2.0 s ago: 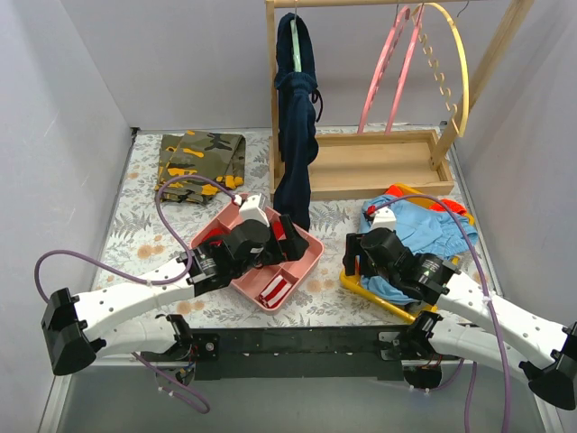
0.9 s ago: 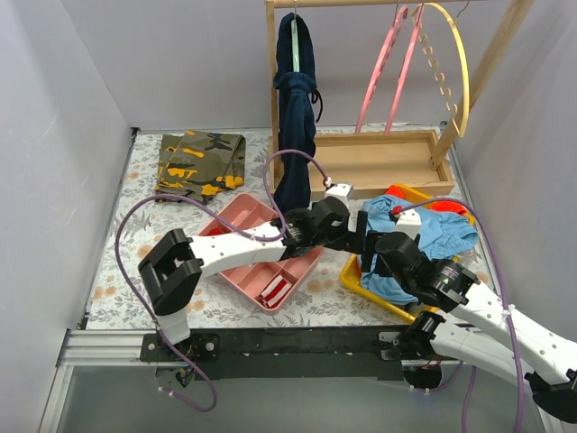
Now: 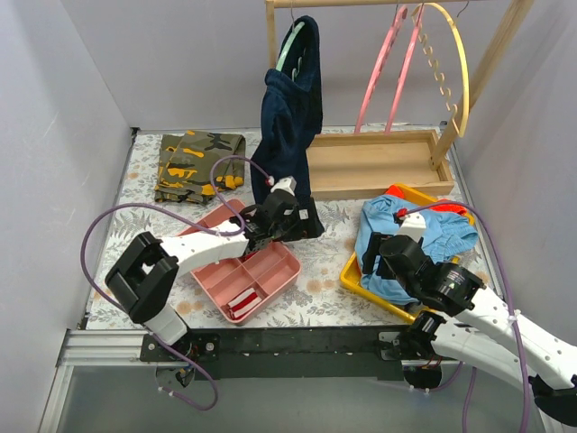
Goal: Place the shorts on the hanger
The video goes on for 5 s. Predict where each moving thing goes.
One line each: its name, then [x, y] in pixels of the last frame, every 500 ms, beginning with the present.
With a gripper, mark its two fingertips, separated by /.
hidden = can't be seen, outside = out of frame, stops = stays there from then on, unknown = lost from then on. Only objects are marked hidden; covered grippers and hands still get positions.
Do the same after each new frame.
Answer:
light blue shorts: [411, 245] [411, 245] [411, 245] [411, 245] [411, 245] [410, 246] [408, 246] [397, 246] [381, 257] [380, 257] [372, 259]
pink compartment tray: [235, 261] [223, 267] [203, 261] [183, 256] [164, 248] [159, 246] stops
robot's left gripper: [294, 234]/[323, 230] [291, 258]/[322, 262] [287, 294]/[319, 295] [250, 286]/[280, 274] [248, 268]/[278, 258] [237, 260]/[265, 248] [253, 241]/[282, 237] [255, 220]/[285, 217] [270, 227]/[301, 227] [277, 232]/[307, 234] [268, 225]/[298, 225]
robot's right gripper: [364, 256]/[391, 258] [362, 258]/[388, 259] [364, 256]/[390, 258] [364, 257]/[390, 258] [361, 258]/[388, 259] [382, 250]/[411, 259] [396, 235]/[396, 235] [322, 250]/[322, 250] [350, 250]/[375, 253] [396, 232]/[413, 241] [388, 215]/[388, 215]

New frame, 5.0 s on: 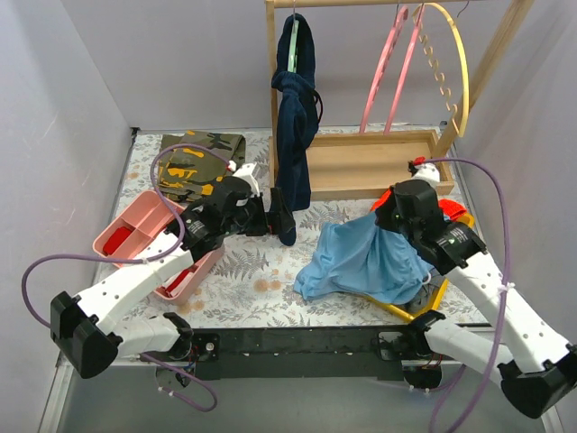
light blue shorts: [371, 259] [370, 258] [364, 262] [360, 262] [358, 263] [350, 248] [330, 218] [333, 225] [350, 201] [339, 208] [331, 229]
yellow bin: [408, 253] [408, 253] [408, 253] [408, 253] [408, 253] [402, 253] [376, 249] [371, 246] stops
robot's left gripper: [263, 223]/[294, 222] [240, 215]/[270, 207] [276, 239]/[307, 239] [316, 266]/[343, 268] [331, 274]/[347, 275] [320, 247]/[322, 247] [276, 184]/[278, 184] [281, 194]/[283, 194] [303, 183]/[305, 185] [282, 149]/[285, 150] [268, 252]/[274, 252]
robot's right gripper: [378, 210]/[378, 210] [303, 272]/[305, 272] [349, 253]/[370, 253] [393, 240]/[414, 244] [397, 235]/[417, 238] [404, 226]/[404, 226] [388, 173]/[388, 173] [380, 196]/[380, 196] [433, 154]/[433, 154] [412, 124]/[412, 124] [360, 232]/[360, 232]

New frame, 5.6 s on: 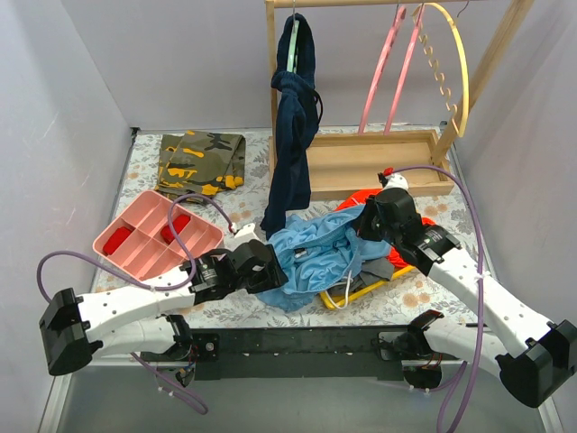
light blue shorts: [321, 253] [319, 252] [315, 238] [314, 215] [316, 229] [317, 242] stops
robot's left gripper: [272, 282]/[286, 278] [264, 260]/[266, 259] [257, 234]/[259, 233] [226, 126]/[229, 126] [246, 138]/[248, 138] [269, 239]/[271, 239] [282, 234]/[283, 234] [285, 237]/[287, 237] [287, 239]/[289, 239] stops
robot's right gripper: [354, 223]/[354, 223] [357, 226]/[366, 227] [357, 230]/[357, 230] [379, 147]/[379, 147] [363, 142]/[363, 142] [358, 235]/[365, 235] [376, 149]/[403, 148] [421, 85]/[453, 88] [477, 71]/[514, 76] [457, 79]/[488, 80] [452, 78]/[482, 78]

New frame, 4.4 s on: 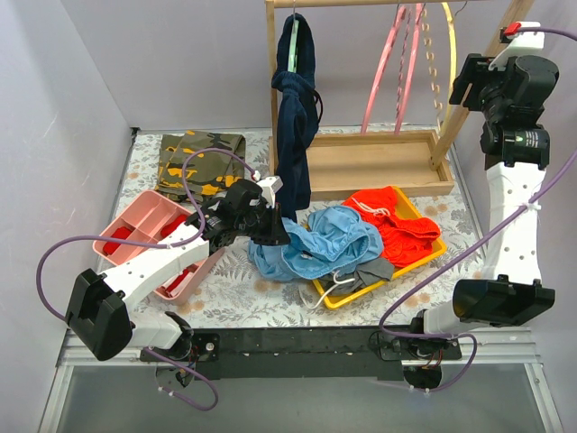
yellow hanger: [442, 61] [444, 65] [446, 64] [445, 64] [445, 60] [450, 59] [458, 61] [470, 73] [487, 96] [400, 106] [314, 158]
robot's left gripper: [288, 241]/[290, 241] [289, 241]/[290, 241] [289, 241]/[291, 242] [289, 242]/[291, 242] [289, 242]/[291, 242] [289, 242]/[291, 242] [289, 242]/[291, 242] [288, 241]/[290, 242] [283, 237]/[285, 238] [265, 230]/[267, 230] [249, 228]/[251, 228]
robot's right gripper: [457, 80]/[488, 81] [450, 77]/[480, 78] [437, 92]/[460, 92] [447, 82]/[461, 82] [436, 89]/[448, 89] [447, 86]/[450, 86] [457, 80]/[460, 80] [463, 104]/[466, 104] [473, 150]/[477, 150] [401, 158]/[403, 157] [343, 212]/[345, 210]

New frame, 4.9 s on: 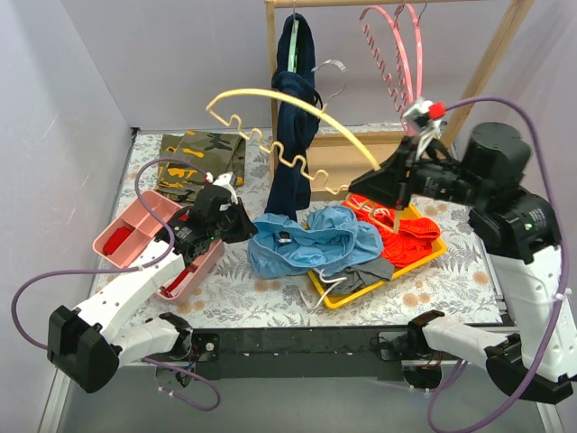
yellow hanger: [311, 147] [328, 221] [325, 234] [319, 241] [309, 246] [307, 249] [307, 249] [306, 251] [306, 252] [307, 251] [310, 238]
robot's left gripper: [254, 230]/[256, 229] [247, 230]/[249, 229] [249, 219]/[250, 218] [268, 219]/[270, 219] [264, 220]/[275, 221] [268, 222]/[287, 231] [286, 212]/[306, 222] [295, 218]/[297, 219] [289, 214]/[292, 215] [288, 213]/[291, 215] [279, 193]/[282, 194]
robot's right gripper: [349, 185]/[350, 183] [363, 250]/[365, 248] [355, 260]/[357, 258] [338, 261]/[339, 259] [321, 269]/[322, 267] [317, 269]/[319, 267] [317, 270]/[318, 268] [318, 270]/[319, 268] [335, 239]/[352, 231] [343, 247]/[351, 245] [359, 245]/[359, 245]

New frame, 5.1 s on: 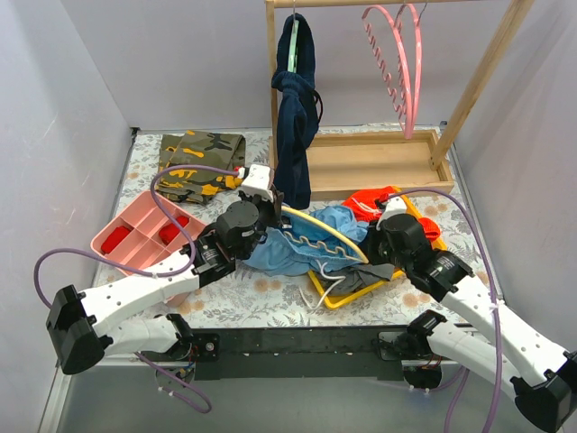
light blue shorts: [305, 242] [303, 240] [305, 240] [305, 232] [305, 216] [299, 212] [292, 216] [292, 231] [286, 244] [274, 242] [264, 237]
yellow hanger: [311, 234] [308, 222] [308, 223] [306, 208] [300, 182] [294, 177] [290, 185] [297, 206] [290, 214] [275, 206] [263, 200]
robot's left gripper: [278, 191]/[281, 192] [276, 185]/[279, 186] [275, 187]/[279, 187] [274, 175]/[277, 175] [273, 160]/[277, 161] [290, 138]/[293, 139] [277, 133]/[280, 134] [305, 165]/[308, 167] [283, 184]/[286, 186] [271, 169]/[273, 170] [253, 164]/[256, 166]
robot's right gripper: [360, 246]/[360, 246] [370, 243]/[370, 243] [379, 234]/[379, 234] [351, 224]/[351, 224] [330, 189]/[330, 189] [309, 149]/[309, 149] [326, 149]/[326, 149] [333, 150]/[333, 150] [348, 190]/[366, 174] [341, 218]/[357, 199] [361, 226]/[383, 211]

